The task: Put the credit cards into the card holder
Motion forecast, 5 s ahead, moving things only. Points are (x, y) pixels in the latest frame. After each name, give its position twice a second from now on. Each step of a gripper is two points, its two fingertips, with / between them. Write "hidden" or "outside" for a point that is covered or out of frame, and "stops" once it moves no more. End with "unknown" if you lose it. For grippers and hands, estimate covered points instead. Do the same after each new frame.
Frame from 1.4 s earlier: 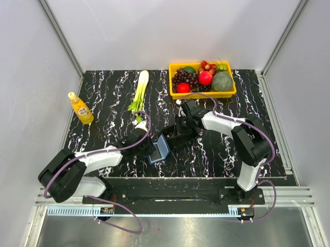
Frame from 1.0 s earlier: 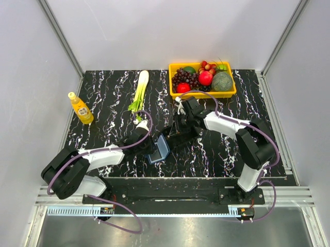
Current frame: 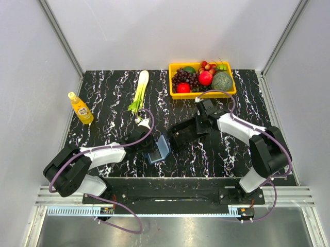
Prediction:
blue card holder: (159, 150) (160, 150) (160, 149) (161, 149) (166, 146) stops
left gripper: (157, 148)/(154, 152) (159, 148)/(156, 151) (161, 147)/(157, 150) (163, 146)/(159, 149) (167, 143)/(163, 147) stops
right gripper: (196, 132)/(199, 134) (192, 131)/(196, 133) (188, 130)/(193, 132) (185, 130)/(190, 132) (181, 132)/(188, 133) (179, 132)/(186, 133) (180, 132)/(187, 133) (182, 131)/(188, 132) (180, 130)/(187, 131) (178, 131)/(186, 132) (177, 133)/(183, 135)

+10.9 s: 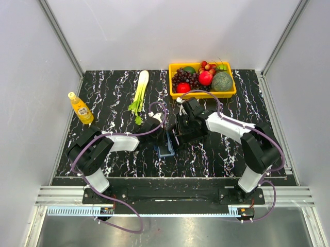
dark credit card: (176, 137) (176, 137) (176, 137) (176, 137) (176, 137) (177, 136) (177, 136) (179, 129) (182, 127) (179, 133) (180, 135)
right gripper: (176, 132)/(180, 135) (178, 129)/(183, 131) (186, 129)/(188, 132) (186, 131)/(188, 133) (181, 132)/(183, 135) (179, 133)/(182, 135) (176, 135)/(179, 137) (181, 126)/(183, 128) (183, 127)/(186, 129) (181, 132)/(183, 135) (181, 135)/(183, 137)

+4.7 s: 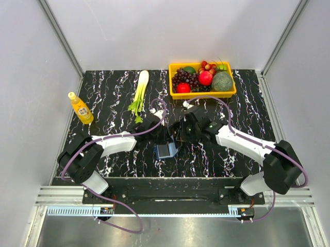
dark credit card: (178, 135) (181, 134) (181, 134) (181, 133) (179, 134) (176, 137) (172, 140) (171, 141) (170, 142) (172, 139) (174, 134)
left gripper: (172, 140)/(167, 144) (172, 140)/(167, 144) (171, 141)/(166, 145) (171, 142)/(166, 145) (171, 142)/(166, 145) (169, 141)/(163, 145) (166, 141)/(161, 145) (162, 141)/(158, 145) (161, 142)/(157, 146) (166, 143)/(161, 147) (172, 143)/(167, 146)
right gripper: (180, 135)/(181, 137) (182, 134)/(183, 137) (182, 134)/(184, 137) (182, 133)/(183, 136) (180, 134)/(182, 136) (176, 136)/(178, 138) (173, 138)/(174, 141) (171, 138)/(173, 141) (171, 139)/(172, 141) (173, 137)/(174, 140) (176, 134)/(177, 136)

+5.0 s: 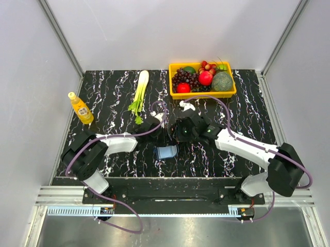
dark credit card: (174, 134) (173, 137) (173, 143) (172, 146) (171, 145) (173, 142) (173, 145) (169, 147) (165, 146) (168, 144) (175, 142)
left gripper: (172, 143)/(167, 146) (172, 143)/(167, 146) (169, 145)/(164, 149) (165, 148)/(161, 151) (165, 148)/(160, 151) (165, 148)/(160, 151) (165, 148)/(160, 151) (164, 149)/(159, 152) (163, 149)/(159, 152) (167, 145)/(162, 148) (172, 139)/(167, 142)
right gripper: (176, 134)/(177, 136) (174, 136)/(175, 139) (173, 141)/(174, 144) (172, 144)/(174, 146) (171, 143)/(172, 146) (172, 141)/(174, 143) (172, 144)/(174, 145) (169, 146)/(171, 148) (165, 145)/(167, 147) (168, 142)/(170, 144) (175, 141)/(176, 144)

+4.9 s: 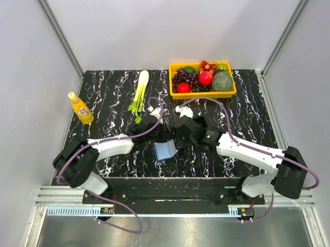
dark credit card: (175, 141) (174, 145) (173, 148) (174, 147) (174, 146) (174, 146) (173, 146) stops
left gripper: (172, 138)/(167, 142) (171, 142)/(166, 145) (169, 145)/(164, 148) (167, 146)/(163, 149) (165, 147)/(161, 150) (164, 148)/(160, 151) stops
right gripper: (175, 140)/(176, 143) (173, 144)/(175, 147) (173, 148)/(175, 150) (173, 146)/(175, 148) (174, 145)/(176, 147) (174, 144)/(176, 146) (173, 144)/(175, 146) stops

